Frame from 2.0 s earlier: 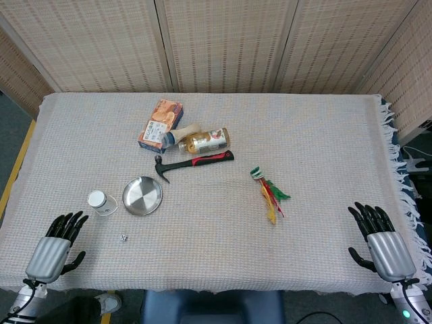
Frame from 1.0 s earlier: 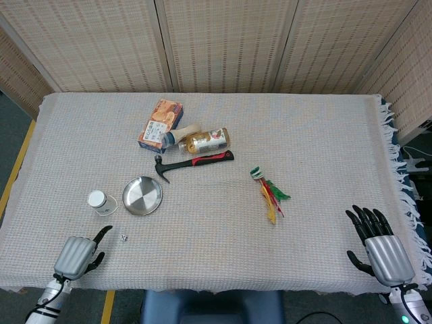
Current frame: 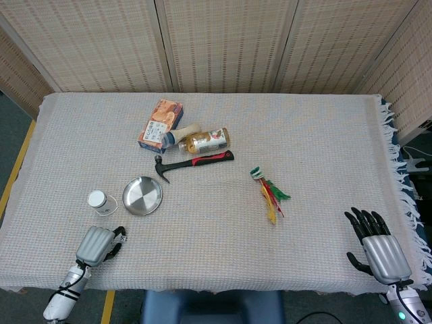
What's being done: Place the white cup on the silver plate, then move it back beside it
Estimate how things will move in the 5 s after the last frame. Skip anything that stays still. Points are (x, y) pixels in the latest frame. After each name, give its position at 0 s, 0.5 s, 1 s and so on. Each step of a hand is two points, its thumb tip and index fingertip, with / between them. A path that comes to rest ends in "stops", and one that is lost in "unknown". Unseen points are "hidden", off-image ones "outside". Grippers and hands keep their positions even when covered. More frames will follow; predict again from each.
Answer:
small white die: (124, 238) (123, 237) (138, 210) (143, 196) stops
white paper cup: (103, 203) (103, 203) (103, 203) (103, 203) hidden (103, 203) (103, 203) (104, 201) (104, 201) (110, 199) (129, 192)
left robot hand: (120, 244)/(124, 234) (121, 241)/(124, 232) (137, 214)/(139, 206) (140, 201)/(141, 190) (132, 207)/(136, 182) (107, 212)/(112, 181) (94, 209)/(98, 185) (96, 208)/(101, 186) (98, 208)/(104, 186) (103, 205)/(108, 185) (121, 200)/(125, 179)

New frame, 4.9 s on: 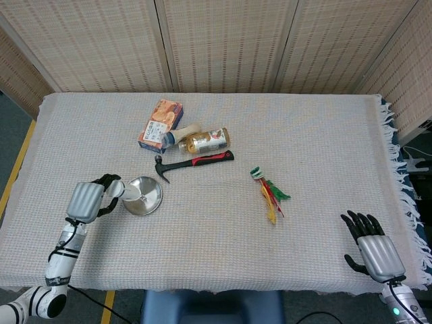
small white die: (143, 198) hidden hidden hidden hidden hidden hidden hidden hidden (132, 202) (132, 202)
white paper cup: (124, 191) (147, 197) (138, 193) (136, 194) (137, 196) (134, 196) (132, 195) (129, 195) (127, 197) (106, 195) (90, 201)
round silver plate: (142, 196) (142, 196) (139, 195) (138, 196) (137, 198) (136, 198) (134, 199) stops
left robot hand: (117, 198)/(120, 178) (140, 204)/(146, 184) (132, 200)/(137, 179) (130, 201)/(135, 181) (131, 203)/(136, 183) (128, 202)/(133, 182) (126, 202)/(130, 182) (122, 202)/(126, 182) (120, 204)/(125, 184) (99, 202)/(102, 182) (84, 210)/(86, 185)

